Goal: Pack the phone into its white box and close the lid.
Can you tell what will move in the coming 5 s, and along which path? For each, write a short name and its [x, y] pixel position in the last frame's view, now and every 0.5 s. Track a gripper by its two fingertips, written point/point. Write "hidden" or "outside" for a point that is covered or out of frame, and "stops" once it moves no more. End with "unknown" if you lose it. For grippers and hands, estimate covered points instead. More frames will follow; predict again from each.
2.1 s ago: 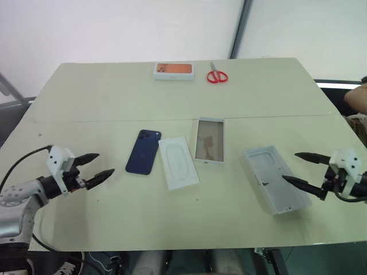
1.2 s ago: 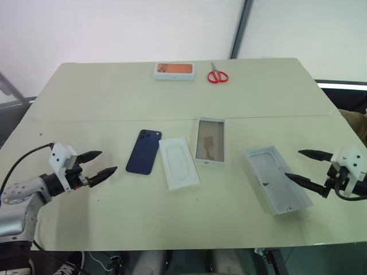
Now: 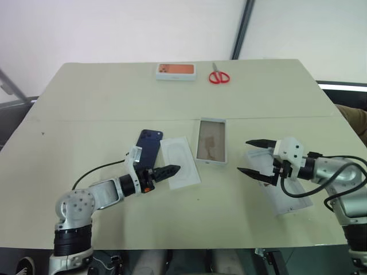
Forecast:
white box insert: [180, 163] [180, 159] [171, 151] [166, 139] [167, 131] [181, 139] [192, 154] [195, 160] stops
white box base with brown interior: [212, 141] [215, 141] [215, 141] [213, 145] [207, 152] [198, 162] stops
left gripper: [175, 168]/[181, 167] [171, 165]/[175, 163] [161, 160]/[163, 159] [155, 148]/[157, 147] [155, 142]/[157, 140] [169, 149]/[171, 148] [180, 161]/[183, 160] [185, 162]/[189, 161] [171, 154]/[179, 156] [147, 144]/[160, 153] [145, 142]/[159, 153]
right gripper: [245, 142]/[237, 168] [240, 143]/[232, 169] [229, 147]/[222, 173] [213, 158]/[210, 173] [203, 171]/[201, 176] [209, 171]/[208, 185] [233, 161]/[230, 178] [227, 152]/[223, 169] [208, 147]/[204, 158] [192, 159]/[192, 161] [195, 166]/[195, 168]

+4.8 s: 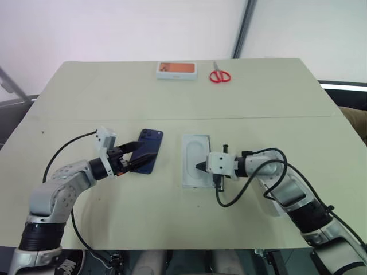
dark blue phone: [146, 151] [144, 152] [142, 152] [142, 152] [144, 153] [149, 153] [150, 153] [153, 151] [155, 150] stops
left gripper: [144, 143]/[158, 154] [146, 140]/[160, 152] [128, 143]/[141, 147] [130, 150]/[132, 148] [134, 154]/[142, 152] [140, 152]/[146, 150] [142, 154]/[149, 152] [148, 152]/[155, 151] [151, 151]/[158, 149] [153, 149]/[160, 148] [155, 148]/[161, 146]
right gripper: [196, 166]/[196, 167] [195, 166]/[195, 168] [183, 137]/[183, 139] [163, 151]/[163, 153] [159, 153]/[159, 155] [161, 153]/[161, 155] [161, 153]/[161, 155] [164, 152]/[164, 154] stops

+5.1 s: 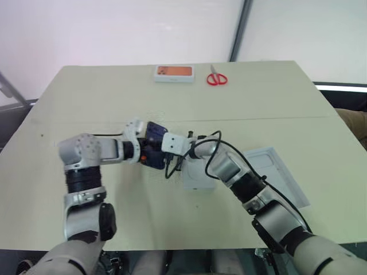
dark blue phone: [154, 146] [152, 148] [151, 151] [151, 148] [151, 150] [146, 139] [147, 135] [151, 136] stops
white box insert: [198, 162] [197, 162] [195, 162] [194, 162] [194, 162] [194, 162] [198, 161] [196, 161] [193, 161] [182, 160] [183, 160]
white box base with brown interior: [198, 162] [197, 162] [195, 162] [194, 162] [194, 162] [194, 162] [198, 162] [197, 161] [193, 160] [183, 160] [184, 160]
left gripper: [159, 147]/[165, 144] [155, 151]/[161, 148] [151, 154]/[158, 152] [151, 158]/[155, 155] [150, 158]/[155, 156] [149, 148]/[153, 146] [151, 145]/[154, 143] [154, 146]/[157, 144] [155, 148]/[159, 145] stops
right gripper: [165, 151]/[165, 154] [163, 152]/[163, 154] [162, 152]/[162, 154] [162, 152]/[162, 155] [162, 152]/[162, 155] [158, 138]/[156, 141] [185, 175]/[187, 191] [190, 181]/[191, 196] [190, 180]/[189, 189] [179, 179]/[178, 185] [177, 173]/[176, 191]

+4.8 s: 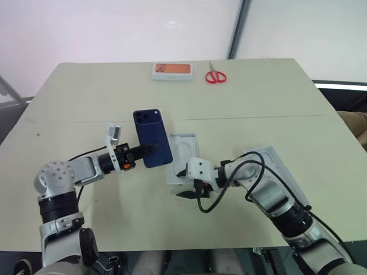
dark blue phone: [153, 138] [152, 140] [149, 139] [151, 140] [154, 146] [169, 152] [183, 158] [184, 158] [184, 160] [184, 160] [194, 162]
white box base with brown interior: [183, 160] [184, 160] [183, 160] [184, 160] [185, 160] [185, 160] [184, 160] [184, 160] [184, 161] [185, 161] [194, 163]
left gripper: [155, 148]/[159, 146] [155, 150]/[158, 147] [152, 149]/[155, 147] [153, 150]/[157, 147] [157, 155]/[160, 154] [170, 159]/[174, 158] [184, 163]/[188, 162] [181, 160]/[187, 158] [170, 158]/[175, 156] [158, 161]/[161, 160] [168, 165]/[170, 165]
right gripper: [176, 175]/[175, 195] [179, 168]/[178, 185] [180, 169]/[179, 171] [175, 164]/[175, 166] [190, 156]/[190, 158] [199, 156]/[199, 157] [209, 155]/[209, 156] [204, 155]/[204, 157] [202, 155]/[202, 156] [201, 157]/[201, 158] [209, 160]/[209, 162]

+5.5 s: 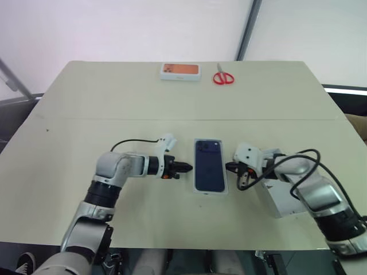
dark blue phone: [209, 166] [222, 169] [227, 170] [227, 170] [226, 170] [226, 170] [226, 170] [225, 170] [223, 170] stops
white box base with brown interior: [210, 166] [223, 170] [228, 171] [228, 171] [227, 171] [227, 171] [227, 171] [226, 171] [224, 170] stops
white box lid with blue phone picture: [282, 182] [283, 183] [285, 182] [290, 180] [291, 179] [292, 179] [292, 179] [289, 177] [274, 163] [235, 160] [196, 158]
left gripper: [192, 168]/[193, 167] [204, 170]/[205, 170] [206, 170]/[207, 170] [193, 164]/[196, 165] [176, 151]/[182, 160] [163, 140]/[171, 158] [165, 144]/[171, 169] [168, 151]/[172, 177] [169, 150]/[173, 174] [167, 146]/[172, 164] [165, 142]/[170, 153]
right gripper: [225, 165]/[225, 167] [238, 169]/[238, 171] [245, 168]/[245, 170] [250, 163]/[248, 166] [267, 154]/[257, 164] [279, 150]/[264, 168] [276, 166]/[261, 184] [271, 174]/[261, 185] [258, 166]/[257, 173] [225, 162]/[223, 165] [192, 158]/[190, 157]

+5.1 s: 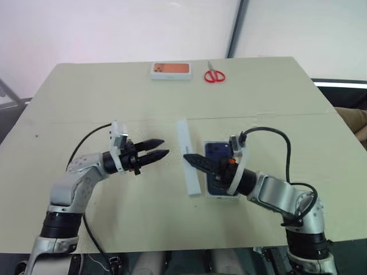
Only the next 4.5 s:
white box lid with blue phone picture: [189, 158] [193, 164] [207, 166] [216, 171] [221, 172] [226, 170] stops
left gripper: [165, 141]/[170, 151] [181, 158]/[181, 159] [200, 160]/[201, 161] [193, 162]/[194, 163] [197, 168]/[197, 169] [204, 164]/[205, 165] [207, 159]/[207, 160] [208, 153]/[208, 154] [212, 142]/[213, 143] [220, 144]/[220, 145]
right gripper: [185, 157]/[183, 155] [195, 157]/[190, 155] [237, 132]/[221, 133] [239, 140]/[235, 142] [237, 150]/[236, 151] [241, 152]/[240, 153] [243, 154]/[242, 155] [242, 152]/[241, 153] [235, 144]/[234, 146] [223, 154]/[222, 156]

